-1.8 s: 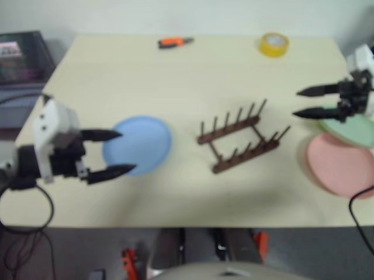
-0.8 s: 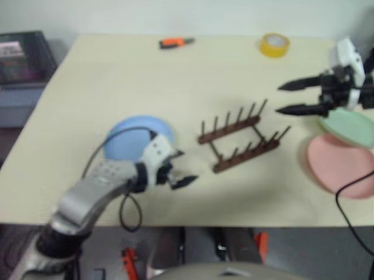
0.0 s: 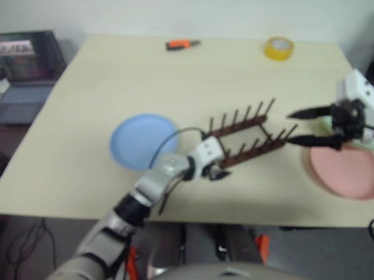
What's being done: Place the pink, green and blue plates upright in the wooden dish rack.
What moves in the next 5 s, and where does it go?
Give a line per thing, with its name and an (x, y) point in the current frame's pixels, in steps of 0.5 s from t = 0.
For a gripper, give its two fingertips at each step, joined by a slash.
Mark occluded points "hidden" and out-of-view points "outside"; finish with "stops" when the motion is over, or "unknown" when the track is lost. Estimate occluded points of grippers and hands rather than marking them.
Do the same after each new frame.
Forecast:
brown wooden dish rack: (247, 138) (250, 130) (262, 125) (270, 134) (266, 133) (265, 132) (265, 132) (262, 128) (258, 122) (255, 117) (257, 116)
pink plate: (348, 168) (342, 163) (348, 167) (348, 168) (348, 168) (348, 168) (349, 169) (344, 165) (340, 161) (337, 158) (340, 160)
green plate: (355, 129) (348, 126) (354, 128) (354, 128) (354, 128) (354, 128) (355, 129) (349, 126) (345, 125) (342, 124) (346, 124)
left gripper: (224, 155)/(232, 173) (225, 149)/(230, 157) (236, 141)/(240, 148) (239, 148)/(243, 156) (237, 149)/(241, 159) (238, 149)/(243, 161) (241, 150)/(245, 164) (242, 143)/(247, 152) (243, 135)/(248, 143) (244, 128)/(250, 135) (234, 123)/(242, 138)
right gripper: (286, 117)/(285, 140) (306, 137)/(299, 159) (308, 138)/(301, 160) (310, 138)/(303, 160) (310, 136)/(303, 158) (303, 140)/(294, 159) (294, 144)/(283, 161) (285, 141)/(276, 155) (275, 136)/(270, 146) (266, 131)/(264, 138) (293, 135)/(285, 148)

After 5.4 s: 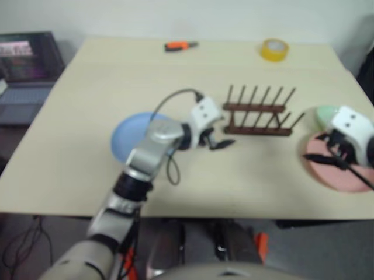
brown wooden dish rack: (259, 115) (260, 115) (260, 115) (259, 115) (259, 114) (259, 110) (260, 110) (260, 110) (259, 109) stops
pink plate: (342, 162) (343, 162) (344, 162) (332, 160) (315, 149) (321, 81) (311, 41) (298, 40) (299, 40) (312, 31) (313, 29)
green plate: (348, 125) (349, 125) (350, 126) (344, 124) (334, 123) (328, 123) stops
left gripper: (225, 118)/(236, 141) (236, 123)/(248, 150) (245, 128)/(256, 156) (241, 129)/(252, 156) (237, 130)/(249, 157) (237, 131)/(248, 158) (239, 121)/(251, 145) (233, 114)/(245, 135) (220, 116)/(231, 133) (232, 133)/(243, 155) (237, 131)/(246, 152)
right gripper: (315, 138)/(302, 156) (324, 153)/(309, 174) (324, 164)/(310, 183) (319, 167)/(311, 178) (311, 157)/(305, 163) (328, 90)/(323, 94) (318, 46)/(314, 49) (303, 41)/(299, 43) (304, 38)/(301, 40) (323, 25)/(319, 26) (325, 22)/(321, 24)

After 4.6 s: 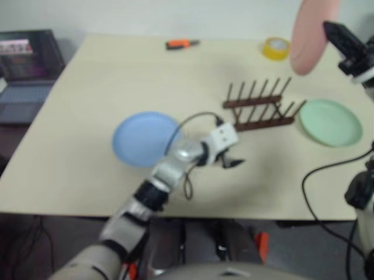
brown wooden dish rack: (260, 108) (257, 107) (256, 106) (256, 106) (256, 106) (258, 107) (259, 107) (255, 106) (251, 106) stops
pink plate: (314, 29) (312, 29) (307, 38) (302, 56) (302, 68) (302, 77) (302, 86) (297, 86) (292, 85) stops
green plate: (331, 123) (329, 121) (329, 121) (329, 121) (330, 122) (330, 122) (331, 122) (326, 120) (322, 117) (322, 116) (330, 117)
left gripper: (235, 137)/(245, 160) (238, 129)/(247, 150) (234, 127)/(244, 149) (229, 128)/(240, 151) (227, 128)/(238, 151) (225, 128)/(236, 150) (223, 127)/(234, 150) (222, 123)/(234, 147) (223, 120)/(236, 147) (220, 120)/(233, 149) (220, 120)/(233, 149)
right gripper: (327, 22)/(323, 23) (324, 22)/(321, 24) (319, 32)/(315, 34) (315, 50)/(311, 52) (320, 59)/(315, 62) (328, 62)/(320, 66) (337, 64)/(325, 70) (338, 98)/(326, 111) (323, 125)/(312, 139) (314, 128)/(307, 137) (322, 129)/(316, 133)

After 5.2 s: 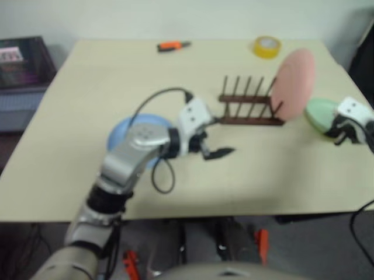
green plate: (334, 119) (369, 93) hidden (282, 14) (274, 39) (275, 50) (274, 66) (271, 77) (269, 84) stops
left gripper: (222, 120)/(236, 150) (240, 113)/(252, 144) (228, 110)/(240, 139) (211, 113)/(227, 139) (204, 111)/(221, 136) (204, 111)/(221, 136) (205, 112)/(221, 138) (205, 112)/(222, 138) (187, 111)/(204, 132) (124, 118)/(139, 118) (113, 146)/(127, 138)
right gripper: (329, 129)/(323, 134) (362, 104)/(358, 107) outside (297, 13)/(293, 14) (281, 37)/(277, 39) (281, 46)/(278, 48) (281, 63)/(277, 65) (282, 66)/(276, 69) (292, 51)/(280, 59) (247, 56)/(237, 73) (227, 62)/(219, 82)

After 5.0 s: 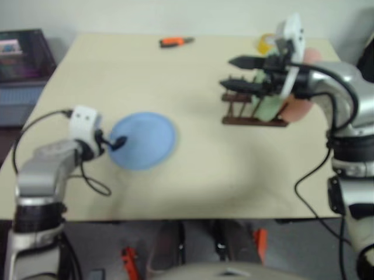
pink plate: (299, 85) (302, 86) (300, 85) (302, 86) (300, 86) (299, 86) (296, 85) (293, 85) stops
blue plate: (142, 141) (147, 139) (147, 97) (157, 87) (157, 85) (155, 82) (156, 85) (166, 56) (202, 17) (233, 36) (237, 56)
left gripper: (113, 146)/(127, 138) (119, 140)/(124, 135) (113, 92)/(117, 86) (122, 80)/(126, 75) (122, 80)/(126, 75) (119, 79)/(124, 73) (104, 66)/(124, 66) (99, 64)/(125, 77) (149, 107)/(167, 125) (177, 128)/(191, 146) (175, 128)/(188, 145)
right gripper: (227, 62)/(219, 82) (224, 64)/(216, 86) (182, 93)/(183, 121) (159, 106)/(162, 132) (168, 108)/(171, 132) (169, 113)/(169, 118) (167, 112)/(167, 117) (173, 83)/(171, 88) (205, 36)/(200, 39) (233, 34)/(228, 36) (237, 56)/(233, 59)

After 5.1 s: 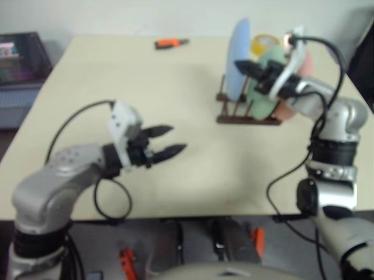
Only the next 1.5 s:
blue plate: (238, 60) (237, 67) (236, 82) (236, 82)
left gripper: (174, 128)/(187, 145) (174, 128)/(187, 146) (174, 128)/(186, 145) (142, 121)/(157, 139)
right gripper: (238, 61)/(234, 63) (242, 57)/(236, 59) (260, 29)/(244, 33) (312, 53)/(303, 64)

